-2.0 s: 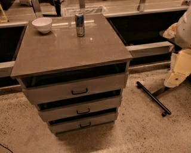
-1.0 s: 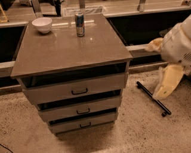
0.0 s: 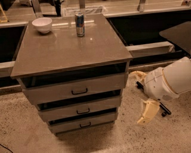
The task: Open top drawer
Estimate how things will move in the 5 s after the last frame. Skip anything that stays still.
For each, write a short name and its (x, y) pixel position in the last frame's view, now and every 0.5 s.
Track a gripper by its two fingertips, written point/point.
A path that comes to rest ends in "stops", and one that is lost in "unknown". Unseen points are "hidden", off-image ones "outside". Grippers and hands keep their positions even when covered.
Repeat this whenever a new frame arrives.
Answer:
robot gripper with yellow fingers: (129, 75)/(138, 123) (121, 74)/(131, 121) (117, 72)/(125, 115) (114, 70)/(120, 109) (112, 71)/(116, 105) (111, 71)/(115, 105) (110, 73)/(114, 105) (112, 72)/(115, 103) (113, 69)/(115, 100) (111, 69)/(113, 96) (109, 71)/(112, 95)

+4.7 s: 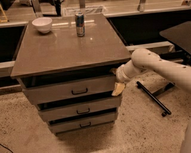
grey top drawer with black handle: (76, 84) (76, 84) (76, 85) (76, 86) (76, 89) (77, 89) (77, 90) (77, 90) stops
robot gripper with yellow fingers: (110, 71)/(113, 95) (109, 72)/(111, 95) (108, 73)/(111, 97) (108, 76)/(112, 101) (105, 81)/(111, 104) (104, 80)/(111, 106) (103, 80)/(111, 109) (102, 79)/(111, 111) (101, 83)/(109, 108) (102, 84)/(108, 106) (103, 87)/(109, 107)

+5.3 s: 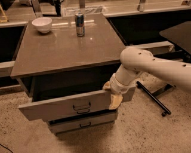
grey top drawer with black handle: (77, 93) (78, 95) (78, 95) (78, 95) (78, 95) (78, 95) (78, 95) (78, 96) (78, 97) (78, 98) (78, 101)
robot gripper with yellow fingers: (103, 89)/(110, 109) (104, 91)/(110, 111) (105, 91)/(112, 111) (106, 89)/(113, 110) (106, 85)/(112, 104) (106, 85)/(108, 92) (105, 85)/(106, 88) (103, 90)/(104, 92) (101, 93)/(103, 95) (100, 96)/(102, 98) (99, 100)/(101, 103)

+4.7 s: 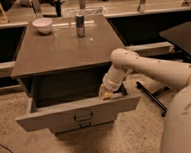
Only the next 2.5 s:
grey top drawer with black handle: (78, 99) (79, 101) (79, 104) (79, 106) (80, 107) (80, 108)
robot gripper with yellow fingers: (99, 97)/(101, 100) (99, 102)/(101, 104) (100, 106)/(102, 109) (100, 108)/(102, 111) (102, 103)/(104, 107) (103, 99)/(106, 102)

